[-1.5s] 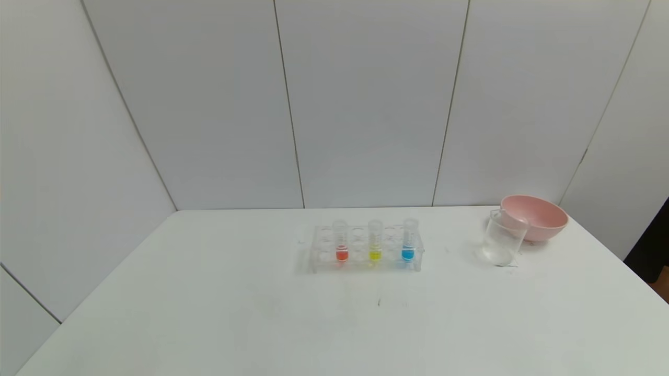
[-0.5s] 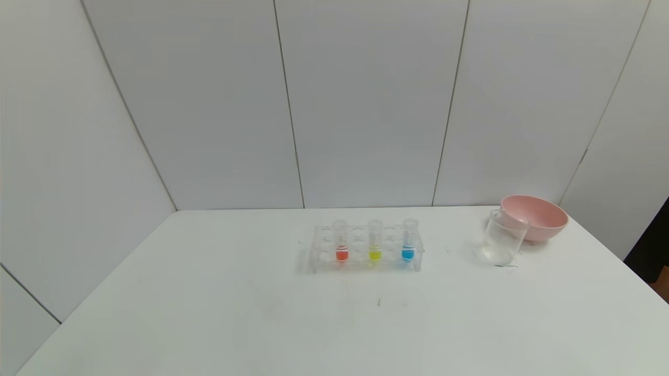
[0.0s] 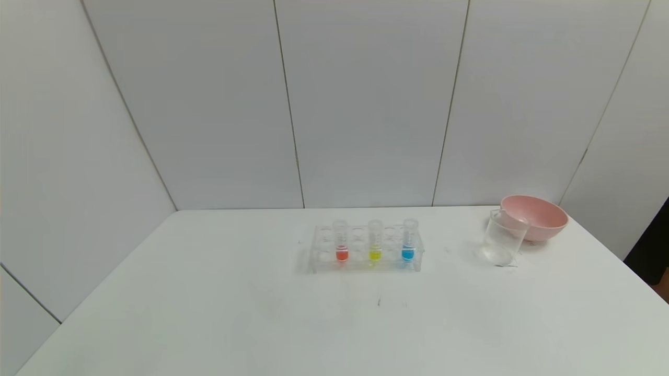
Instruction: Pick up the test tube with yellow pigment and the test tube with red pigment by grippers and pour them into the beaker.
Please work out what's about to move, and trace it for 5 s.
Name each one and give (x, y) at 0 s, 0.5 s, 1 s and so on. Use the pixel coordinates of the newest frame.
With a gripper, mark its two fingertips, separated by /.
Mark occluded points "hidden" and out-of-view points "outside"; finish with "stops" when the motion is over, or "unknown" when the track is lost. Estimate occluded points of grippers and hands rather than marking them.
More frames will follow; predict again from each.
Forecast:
robot's right gripper: outside (564, 256)/(620, 246) (455, 269)/(508, 257) (381, 265)/(435, 252) (336, 258)/(386, 247) (307, 246)/(355, 239) (312, 238)/(355, 234) (318, 236)/(360, 232) (326, 233)/(357, 230) (336, 233)/(348, 232) (337, 230)/(349, 229)

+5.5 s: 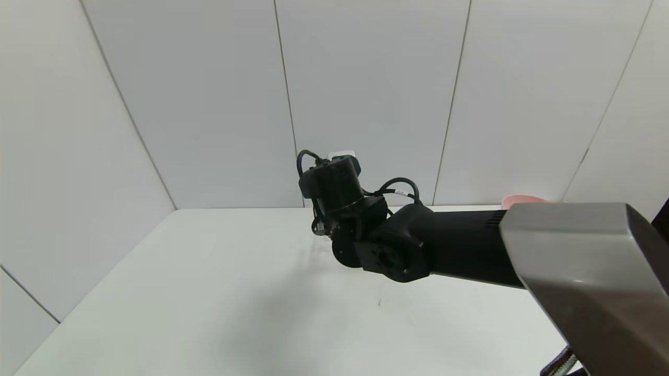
test tube with red pigment: hidden hidden (363, 241) (469, 234) (547, 215) (567, 199) (569, 198) (575, 199) (569, 200) (560, 203) (561, 206)
robot's right gripper: (339, 203)/(352, 202) (339, 197)/(352, 196) (358, 234)/(372, 230) (465, 226)/(476, 221) (544, 206)/(553, 200) (553, 197)/(561, 191) (552, 193)/(559, 187) (560, 201)/(564, 192) (551, 201)/(554, 191) (546, 206)/(548, 195) (549, 211)/(550, 199)

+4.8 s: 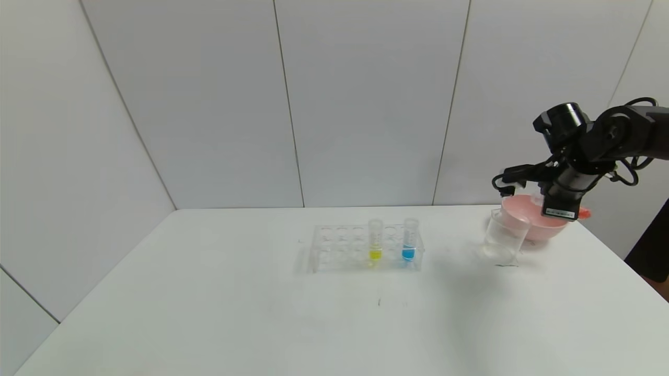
test tube with red pigment: (560, 207) (561, 206) (560, 202) (557, 198) (552, 196) (547, 193) (542, 185) (546, 159) (561, 139) (566, 155) (553, 180)
robot's right gripper: (548, 210)/(550, 199) (551, 209)/(551, 198) (550, 204)/(550, 193) (549, 203)/(548, 191) (551, 200)/(549, 188) (553, 198)/(551, 187) (527, 193)/(531, 182) (532, 158)/(541, 151) (559, 129)/(570, 128) (558, 153)/(569, 154) (543, 176)/(553, 176)

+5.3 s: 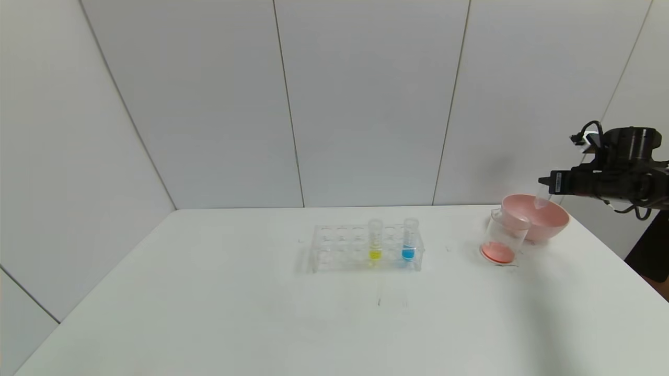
test tube with red pigment: (546, 187) (545, 191) (541, 197) (535, 211) (531, 220) hidden hidden hidden hidden (531, 220) hidden
robot's right gripper: (541, 180)/(551, 180) (541, 185)/(550, 184) (539, 186)/(549, 185) (531, 184)/(556, 182) (524, 170)/(557, 167) (486, 186)/(531, 187) (453, 237)/(510, 235) (402, 266)/(461, 261) (359, 255)/(413, 253) (357, 241)/(404, 240) (354, 235)/(398, 234)

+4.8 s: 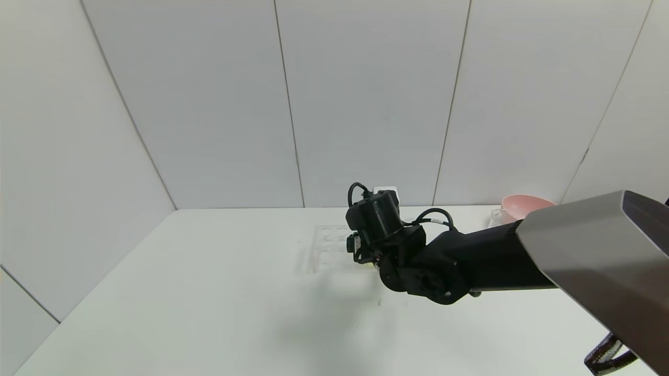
test tube with yellow pigment: (375, 242) (375, 242) (375, 242) (375, 242) (375, 242) (374, 235) (381, 214) (421, 225) (461, 237) (523, 241) (590, 225)
robot's right gripper: (356, 235)/(400, 234) (355, 235)/(398, 233) (354, 232)/(397, 231) (364, 232)/(390, 231) (371, 232)/(383, 232) (370, 224)/(382, 224) (371, 200)/(383, 199) (372, 203)/(385, 201) (400, 232)/(411, 227) (521, 238)/(528, 231) (586, 218)/(591, 211)

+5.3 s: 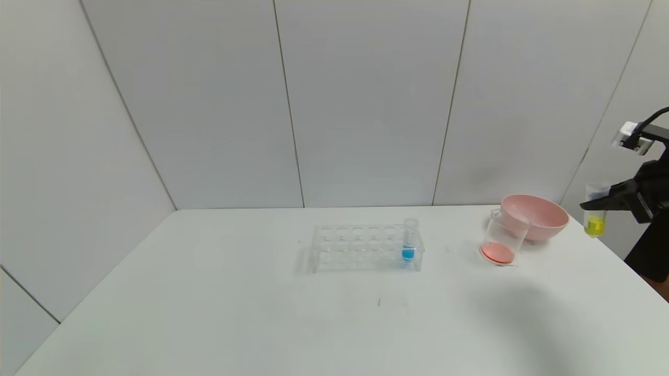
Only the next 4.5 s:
test tube with yellow pigment: (596, 210) (572, 204) (564, 203) (558, 203) (554, 202) (553, 202) (556, 202) (556, 200) (557, 198) (556, 195)
robot's right gripper: (583, 205)/(588, 198) (558, 201)/(563, 193) (544, 205)/(547, 196) (547, 204)/(549, 194) (544, 203)/(546, 193) (545, 203)/(545, 192) (551, 207)/(549, 195) (549, 204)/(547, 193) stops

